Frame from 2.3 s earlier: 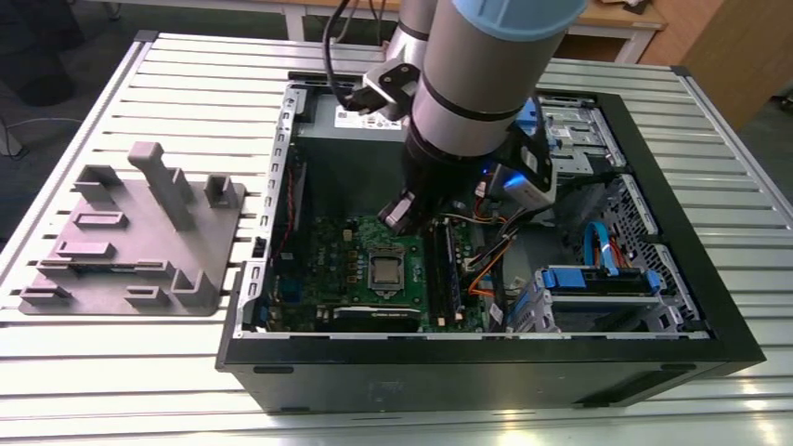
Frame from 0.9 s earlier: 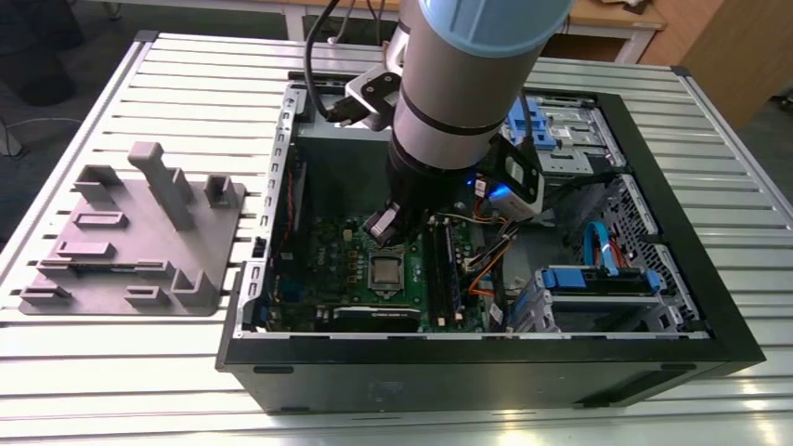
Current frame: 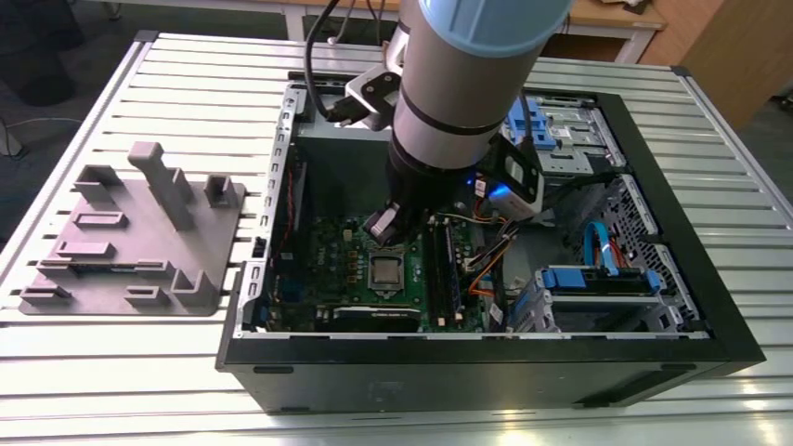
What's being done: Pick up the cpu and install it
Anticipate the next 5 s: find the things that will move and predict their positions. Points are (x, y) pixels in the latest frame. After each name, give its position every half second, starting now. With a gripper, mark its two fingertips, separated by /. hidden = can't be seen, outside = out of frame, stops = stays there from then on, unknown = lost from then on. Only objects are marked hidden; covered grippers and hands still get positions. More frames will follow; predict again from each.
gripper: (411, 244)/(410, 245) (410, 239)/(410, 240) (410, 233)/(409, 233) (409, 227)/(409, 227) (411, 222)/(411, 222) (417, 220)/(417, 220) stops

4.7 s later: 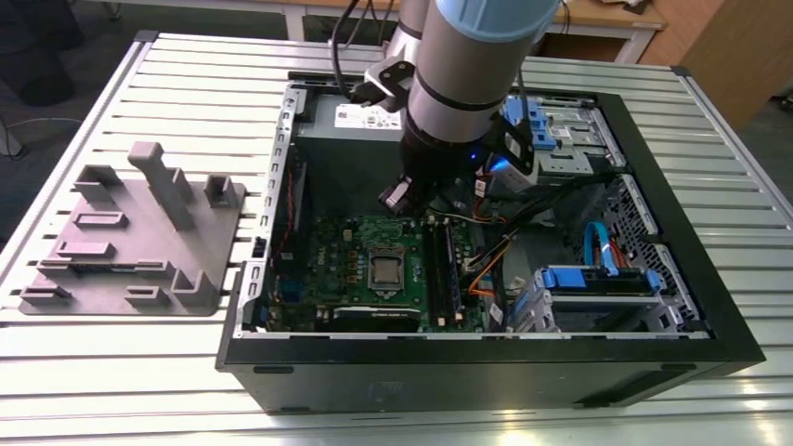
gripper: (419, 222)/(418, 222) (419, 225)/(418, 225) (419, 230)/(419, 231) (419, 236)/(419, 237) (418, 241)/(417, 241) (415, 244)/(415, 244) (415, 245)/(415, 245) (415, 246)/(415, 246) (415, 249)/(415, 249) stops

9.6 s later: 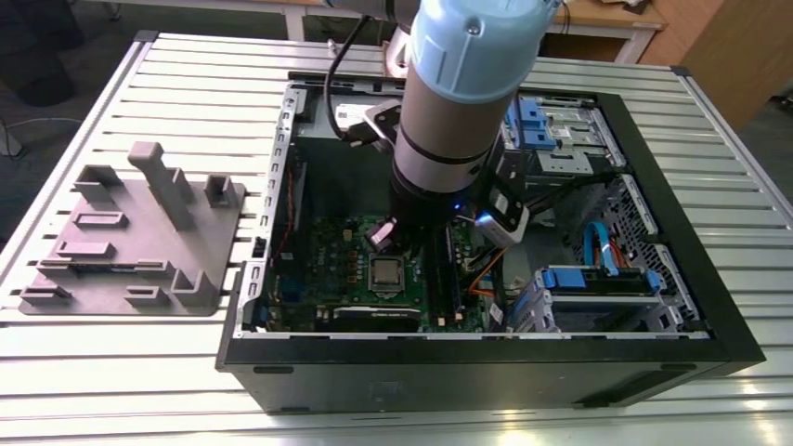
gripper: (414, 262)/(414, 262) (414, 264)/(414, 264) (415, 266)/(415, 266) (415, 268)/(415, 268) (415, 269)/(415, 269) (416, 271)/(415, 271) (416, 274)/(415, 274) (416, 278)/(415, 278) (415, 281)/(415, 281) stops

